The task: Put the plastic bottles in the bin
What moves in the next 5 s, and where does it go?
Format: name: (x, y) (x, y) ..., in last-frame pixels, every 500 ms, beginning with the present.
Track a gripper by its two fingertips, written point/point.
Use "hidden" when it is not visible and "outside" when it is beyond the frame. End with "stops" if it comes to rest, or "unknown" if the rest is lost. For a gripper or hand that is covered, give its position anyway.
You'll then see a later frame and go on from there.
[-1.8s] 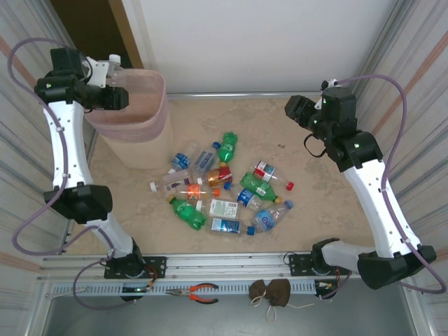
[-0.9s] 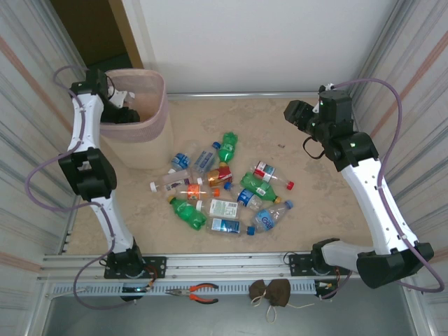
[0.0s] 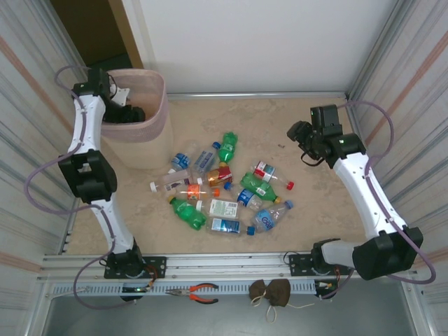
clear bottle with red cap and label: (272, 174) (272, 174) (272, 174) (272, 174) (272, 173) (276, 168) (278, 160) (278, 146) (273, 140) (264, 144) (262, 147)
robot's left gripper: (126, 124)/(143, 122) (127, 110)/(145, 110) (138, 110)/(155, 111) (138, 107)/(155, 109) (139, 105)/(157, 108) (141, 104)/(159, 107) (144, 96)/(162, 101) (187, 99)/(201, 111) (239, 126)/(248, 142) (253, 146)/(260, 162) (258, 157)/(261, 169)
robot's right gripper: (294, 133)/(306, 144) (292, 168)/(295, 184) (290, 169)/(290, 187) (286, 175)/(285, 189) (289, 179)/(288, 189) (290, 179)/(289, 186) (307, 153)/(307, 160) (311, 121)/(315, 126) (286, 119)/(291, 120) (275, 123)/(281, 124) (275, 126)/(281, 126)

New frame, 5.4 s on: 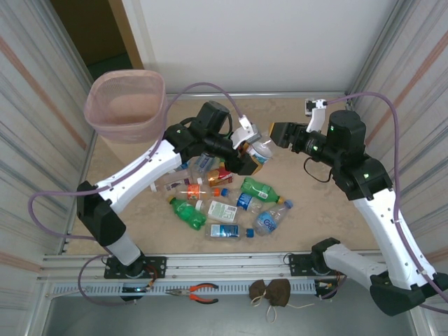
clear bottle with red cap and label: (261, 148) (211, 110) (161, 86) (127, 84) (120, 97) (120, 104) hidden (122, 118) stops
robot's left gripper: (257, 157)/(260, 168) (214, 124)/(222, 133) (147, 92)/(161, 95) (122, 102)/(135, 101) (114, 118)/(129, 118) (115, 124)/(132, 123) (121, 121)/(138, 120) (124, 110)/(141, 109) (132, 106)/(148, 106) stops
robot's right gripper: (272, 126)/(284, 126) (285, 122)/(303, 124) (286, 123)/(304, 125) (284, 123)/(302, 125) (282, 124)/(300, 126) (280, 126)/(298, 129) (275, 138)/(293, 140) (276, 165)/(293, 170) (294, 188)/(304, 200) (286, 194)/(293, 205) (286, 198)/(290, 206)

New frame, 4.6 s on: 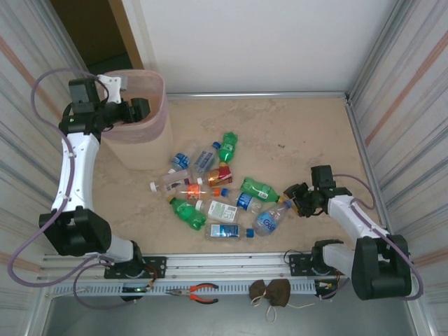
round clear bottle with light blue label: (272, 218) (272, 218) (271, 217) (276, 196) (274, 182) (267, 171) (261, 160) (257, 156) (256, 160) (259, 178) (282, 174)
robot's left gripper: (133, 104)/(149, 105) (133, 104)/(149, 104) (132, 104)/(148, 104) (134, 101)/(150, 103) (168, 101)/(182, 107) (225, 129)/(236, 142) (246, 156)/(257, 168) (250, 163)/(259, 174) (251, 164)/(258, 173) (234, 152)/(242, 160) (227, 148)/(235, 155)
robot's right gripper: (286, 195)/(292, 206) (286, 198)/(290, 206) (288, 198)/(291, 204) (296, 177)/(300, 182) (279, 145)/(285, 148) (267, 128)/(273, 130) (265, 124)/(271, 126) (263, 124)/(269, 126) (263, 123)/(269, 125) (269, 119)/(284, 124) (286, 138)/(301, 145)

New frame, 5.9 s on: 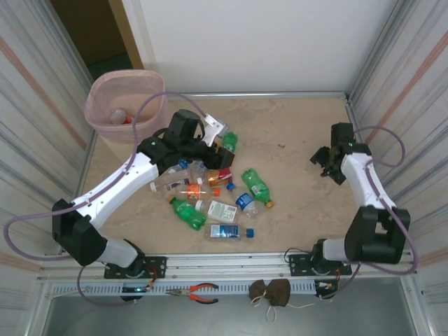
round clear bottle with light blue label: (324, 166) (334, 155) (340, 147) (340, 145) (336, 138) (317, 125) (282, 115) (270, 113) (268, 112) (267, 112) (263, 110)
robot's left gripper: (227, 151)/(235, 159) (228, 152)/(236, 159) (229, 153)/(237, 160) (229, 153)/(238, 159) (229, 152)/(238, 158) (230, 147)/(239, 154) (243, 142)/(251, 150) (258, 146)/(264, 151) (259, 146)/(262, 150) (257, 143)/(262, 148) (258, 141)/(261, 145)
robot's right gripper: (318, 162)/(334, 175) (332, 140)/(348, 158) (336, 131)/(349, 149) (340, 137)/(349, 153) (336, 138)/(343, 151) (317, 109)/(325, 120) (278, 100)/(289, 106) (265, 103)/(276, 108) (264, 102)/(276, 106) stops

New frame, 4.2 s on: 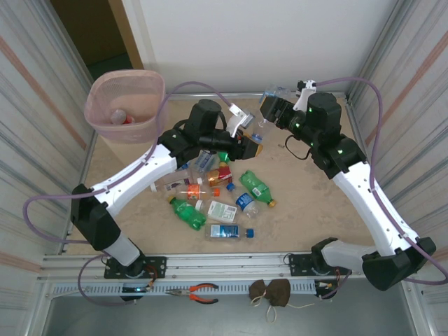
round clear bottle with light blue label: (268, 112) (266, 113) (261, 108) (181, 78) (122, 81) (128, 99) (146, 119) stops
robot's left gripper: (258, 145)/(262, 149) (258, 141)/(263, 147) (252, 138)/(256, 142) (184, 106)/(190, 108) (129, 111)/(136, 110) (123, 118)/(135, 115) (123, 113)/(136, 111) (145, 122)/(158, 122) (162, 182)/(172, 178) (165, 200)/(172, 193) (168, 202)/(174, 194)
robot's right gripper: (264, 101)/(276, 105) (262, 102)/(274, 106) (264, 101)/(282, 107) (282, 101)/(303, 106) (284, 101)/(305, 107) (287, 103)/(308, 109) (284, 107)/(304, 113) (278, 123)/(299, 129) (279, 131)/(299, 137) stops

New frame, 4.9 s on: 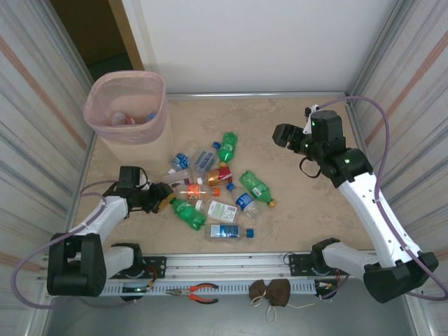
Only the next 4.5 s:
green bottle with yellow cap: (187, 213) (187, 213) (183, 207) (168, 181) (131, 127) (98, 92) (100, 105) (112, 114) hidden hidden
robot's left gripper: (167, 202)/(173, 193) (170, 200)/(174, 194) (167, 194)/(170, 189) (152, 157)/(157, 155) (114, 99)/(122, 99) (78, 61)/(87, 60) (88, 76)/(97, 76) (106, 101)/(114, 101) (107, 100)/(121, 100) (119, 106)/(132, 104)
robot's right gripper: (278, 131)/(297, 137) (278, 131)/(297, 137) (279, 132)/(298, 137) (280, 132)/(298, 137) (281, 129)/(300, 135) (281, 128)/(299, 134) (280, 128)/(298, 134) (279, 128)/(298, 134) (272, 133)/(291, 136) (240, 172)/(255, 160)

